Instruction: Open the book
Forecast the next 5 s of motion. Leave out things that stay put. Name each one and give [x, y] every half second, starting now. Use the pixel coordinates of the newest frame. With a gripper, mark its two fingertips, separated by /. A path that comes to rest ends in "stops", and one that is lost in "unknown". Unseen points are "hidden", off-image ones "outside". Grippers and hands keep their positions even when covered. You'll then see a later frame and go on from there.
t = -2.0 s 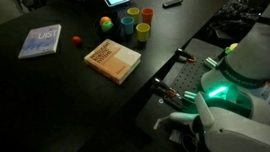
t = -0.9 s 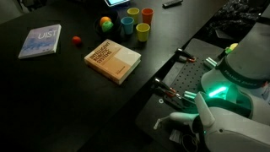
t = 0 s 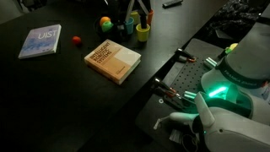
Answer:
orange and white hardcover book: [113, 62] [113, 62] [113, 62] [113, 62] [113, 62] [113, 62] [113, 62] [112, 61] [112, 60] [111, 58] [109, 57]
gripper: [144, 28]/[127, 36] [142, 40]/[129, 45] [138, 42]/[128, 48] [137, 41]/[127, 46] [139, 44]/[130, 50] [136, 51]/[128, 57] [128, 52]/[120, 58] [125, 48]/[117, 54] [122, 46]/[112, 51] [113, 47]/[98, 48] [98, 42]/[81, 44]

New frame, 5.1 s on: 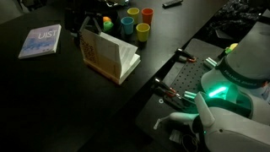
orange and white hardcover book: [109, 57] [104, 65] [99, 74] [100, 75] stops
gripper: [96, 41]/[79, 44] [83, 47]/[62, 50] [85, 70]/[66, 76] [111, 54]/[99, 61] [127, 46]/[117, 52] [132, 49]/[122, 54] [133, 54]/[123, 59] [133, 54]/[122, 60] [130, 53]/[119, 58] [127, 51]/[116, 56] [124, 48]/[113, 54]

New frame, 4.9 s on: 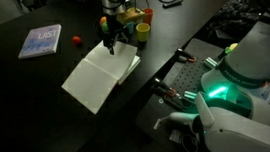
gripper: [124, 48]/[113, 54] [126, 48]/[113, 53] [125, 49]/[109, 50] [124, 49]/[109, 50] [122, 48]/[112, 51] [118, 49]/[116, 50] [112, 49]/[110, 50] [102, 53]/[101, 55] [95, 57]/[94, 59] [93, 59]/[93, 62] [92, 62]/[89, 70]

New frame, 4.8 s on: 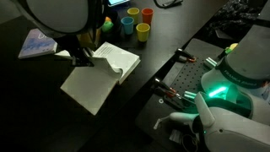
gripper: [92, 62]/[91, 65] [90, 65]/[81, 76] [86, 70]/[71, 84] [85, 80]/[71, 95] [87, 89]/[73, 104] [92, 88]/[76, 103] [85, 72]/[66, 85] [100, 54]/[87, 66] [104, 41]/[95, 54] [103, 34]/[95, 48] [102, 30]/[94, 44]

